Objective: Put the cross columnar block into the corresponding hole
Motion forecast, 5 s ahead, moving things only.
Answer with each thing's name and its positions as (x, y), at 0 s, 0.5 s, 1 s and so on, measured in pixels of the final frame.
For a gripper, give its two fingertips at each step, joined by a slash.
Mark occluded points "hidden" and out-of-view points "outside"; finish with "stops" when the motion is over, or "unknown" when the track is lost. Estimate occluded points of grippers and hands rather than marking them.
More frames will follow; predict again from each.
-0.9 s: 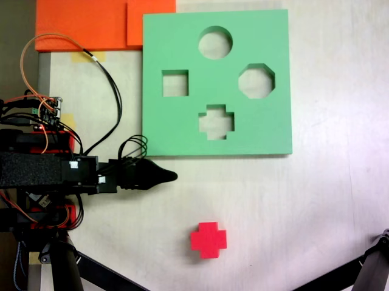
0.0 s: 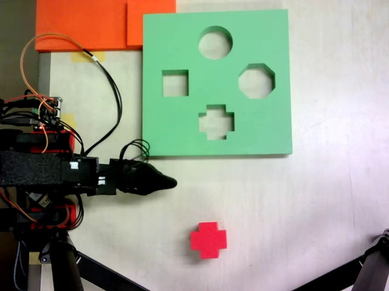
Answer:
red cross-shaped block: (208, 240) (208, 240) (208, 240) (208, 240) (208, 240) (208, 240) (208, 236) (208, 235) (202, 224) (201, 191) (212, 142)
black robot gripper: (177, 183)/(175, 182) (156, 203)/(155, 195) (147, 224)/(147, 206) (187, 247)/(186, 214) (205, 266)/(204, 221) (207, 270)/(207, 224) (207, 254)/(207, 221) (207, 249)/(207, 220) (200, 238)/(202, 209) (198, 205)/(200, 174) (209, 155)/(210, 125)

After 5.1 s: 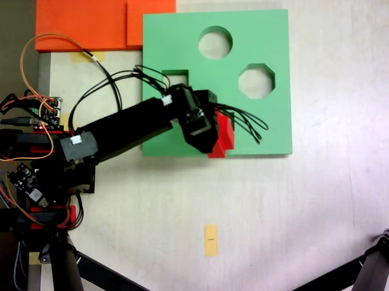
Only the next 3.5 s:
red cross-shaped block: (214, 132) (212, 119) (214, 117) (214, 113) (215, 115) (215, 118) stops
black robot gripper: (211, 145)/(212, 115) (210, 133)/(210, 102) (211, 130)/(212, 101) (211, 127)/(211, 97) (211, 136)/(213, 96) (211, 142)/(211, 95) (215, 187)/(205, 160) (191, 187)/(186, 179)

